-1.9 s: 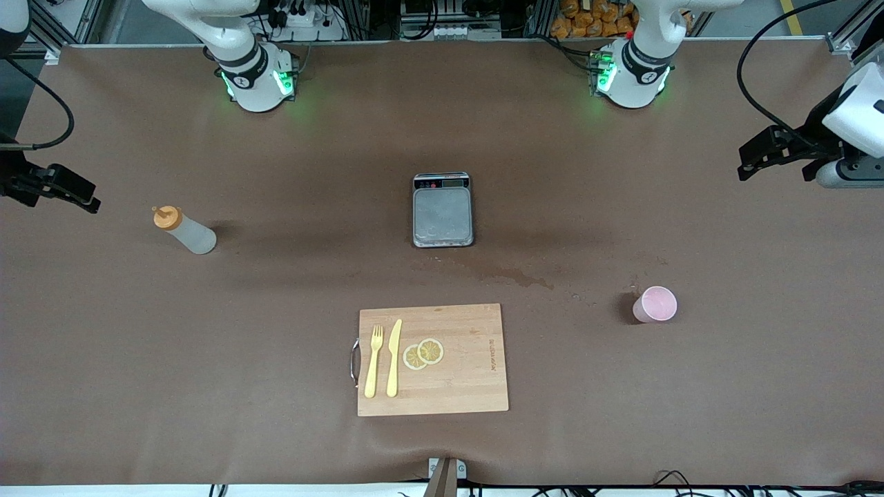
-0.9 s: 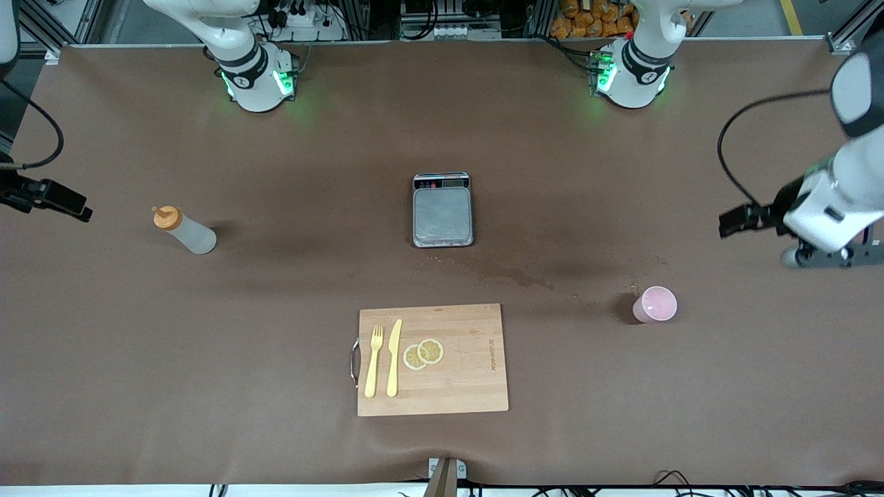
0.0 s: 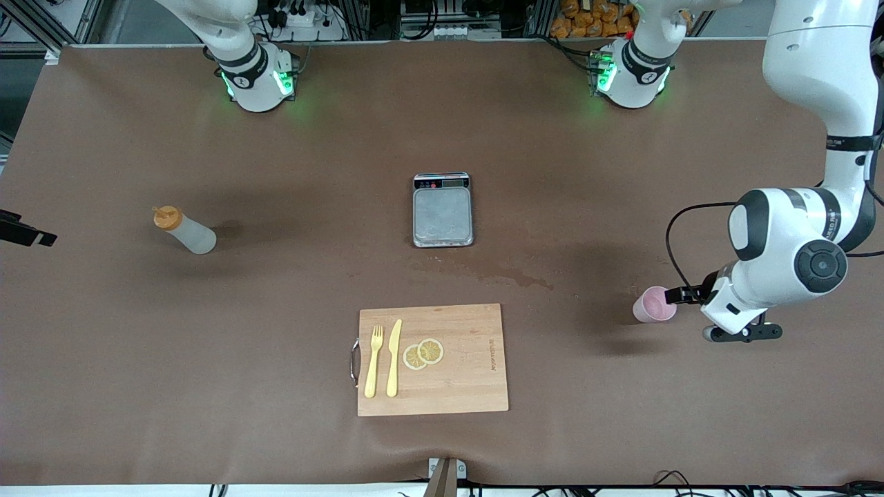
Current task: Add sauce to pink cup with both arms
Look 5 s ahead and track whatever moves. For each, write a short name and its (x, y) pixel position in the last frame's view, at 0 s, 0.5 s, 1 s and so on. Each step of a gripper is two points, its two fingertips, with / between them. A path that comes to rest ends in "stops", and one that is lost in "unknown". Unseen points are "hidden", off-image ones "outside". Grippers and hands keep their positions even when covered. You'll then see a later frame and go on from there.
pink cup: (655, 305) (655, 305) (655, 305) (655, 304) (627, 288) (546, 252) (465, 206) (440, 206) stops
robot's left gripper: (670, 299)/(710, 296) (660, 299)/(694, 296) (665, 298)/(676, 298) (670, 302)/(671, 302) (644, 287)/(646, 287) (560, 250)/(561, 249) (479, 194)/(481, 194) (452, 191)/(453, 191) (449, 197)/(450, 197) (449, 203)/(452, 202) (447, 214)/(474, 201)
robot's right gripper: (19, 221)/(53, 240) (49, 215)/(67, 239) (76, 215)/(80, 243) (98, 218)/(93, 249) (116, 221)/(110, 253) (122, 222)/(116, 256) (142, 220)/(139, 253) (163, 218)/(163, 252) (181, 220)/(183, 253) (191, 217)/(193, 248) (197, 220)/(199, 241)

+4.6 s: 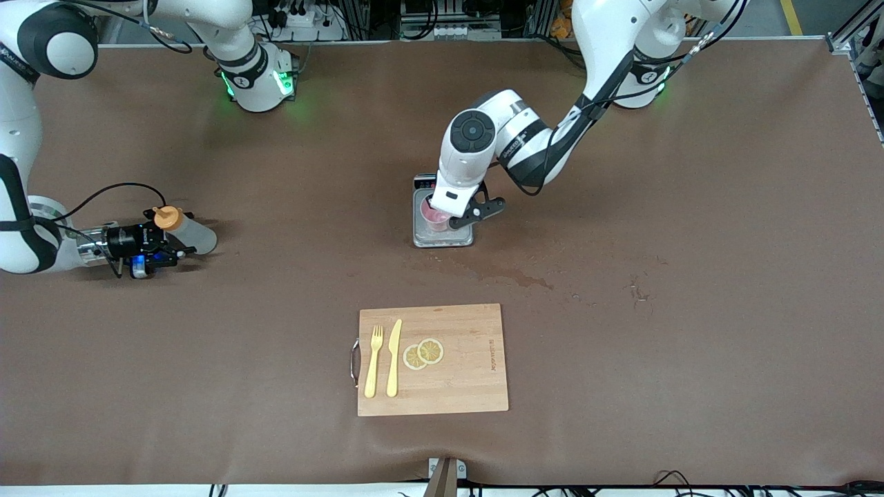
sauce bottle with orange cap: (186, 231) (184, 232) (182, 233) (182, 232) (186, 227) (209, 220) (268, 208) (303, 199) (329, 195) (345, 196) (370, 195)
robot's left gripper: (448, 204)/(454, 202) (451, 215)/(482, 200) (550, 231)/(595, 218) (643, 243)/(694, 238) (688, 224)/(744, 226) (716, 206)/(776, 211) (718, 200)/(778, 205) (715, 197)/(774, 202) (721, 196)/(780, 201) stops
robot's right gripper: (192, 216)/(195, 248) (198, 221)/(200, 240) (194, 221)/(196, 236) (194, 222)/(198, 239) (196, 215)/(204, 233) (219, 209)/(226, 228) (267, 193)/(273, 213) (297, 186)/(300, 204) (316, 181)/(317, 199) (334, 181)/(333, 198) (360, 181)/(358, 197)

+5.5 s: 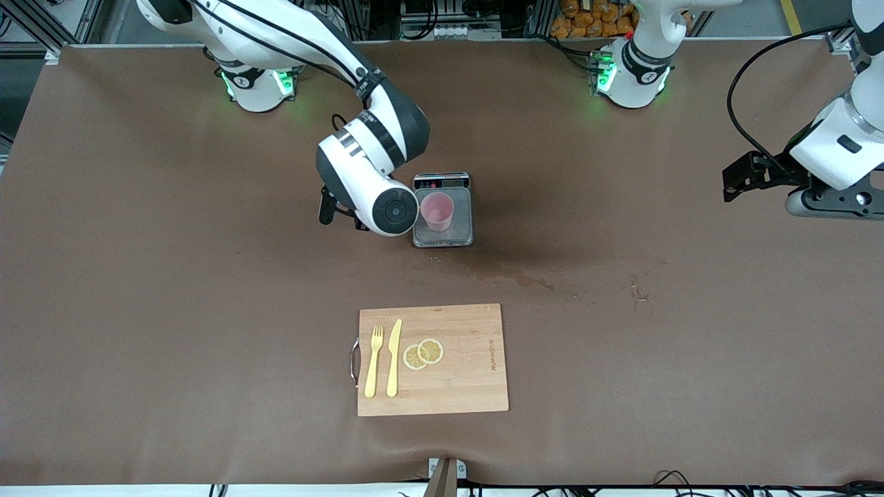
sauce bottle with orange cap: hidden hidden hidden hidden hidden (296, 197) (248, 195) (183, 189) (151, 199) (143, 210) (158, 223)
robot's right gripper: (363, 185)/(360, 200) (366, 184)/(364, 198) (364, 187)/(362, 202) (345, 191)/(344, 207) (330, 189)/(330, 205) (286, 186)/(290, 203) (244, 184)/(251, 201) (192, 182)/(202, 197) (162, 187)/(170, 202) (152, 200)/(157, 214) (169, 214)/(172, 226)

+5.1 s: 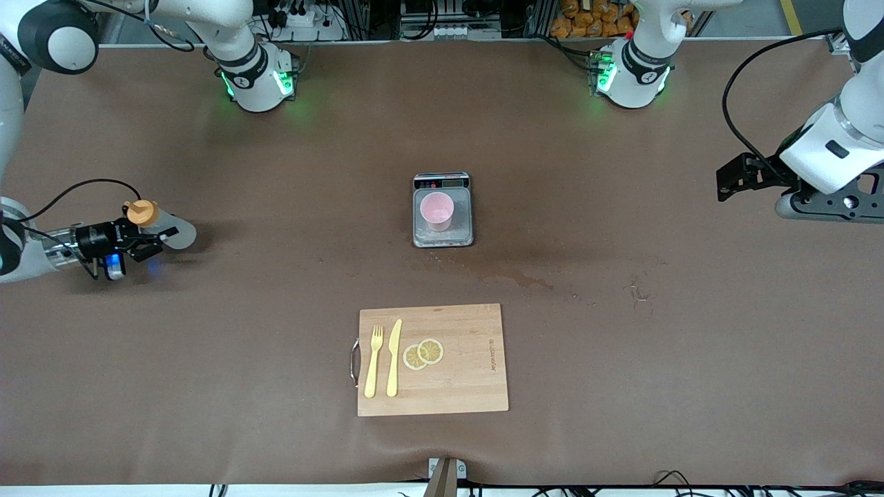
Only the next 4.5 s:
sauce bottle with orange cap: (163, 226) (177, 230) (185, 232) stops
robot's left gripper: (722, 197)/(780, 200) (721, 197)/(779, 200) (721, 196)/(779, 200) (725, 195)/(784, 198) (725, 195)/(784, 198) (729, 194)/(787, 193) (732, 191)/(791, 187) stops
robot's right gripper: (175, 217)/(178, 229) (188, 221)/(191, 234) (196, 220)/(200, 235) (187, 216)/(194, 244) (145, 219)/(155, 250) (109, 220)/(123, 251) (77, 215)/(101, 244) (37, 216)/(66, 237) (55, 204)/(96, 219) (57, 201)/(108, 211)

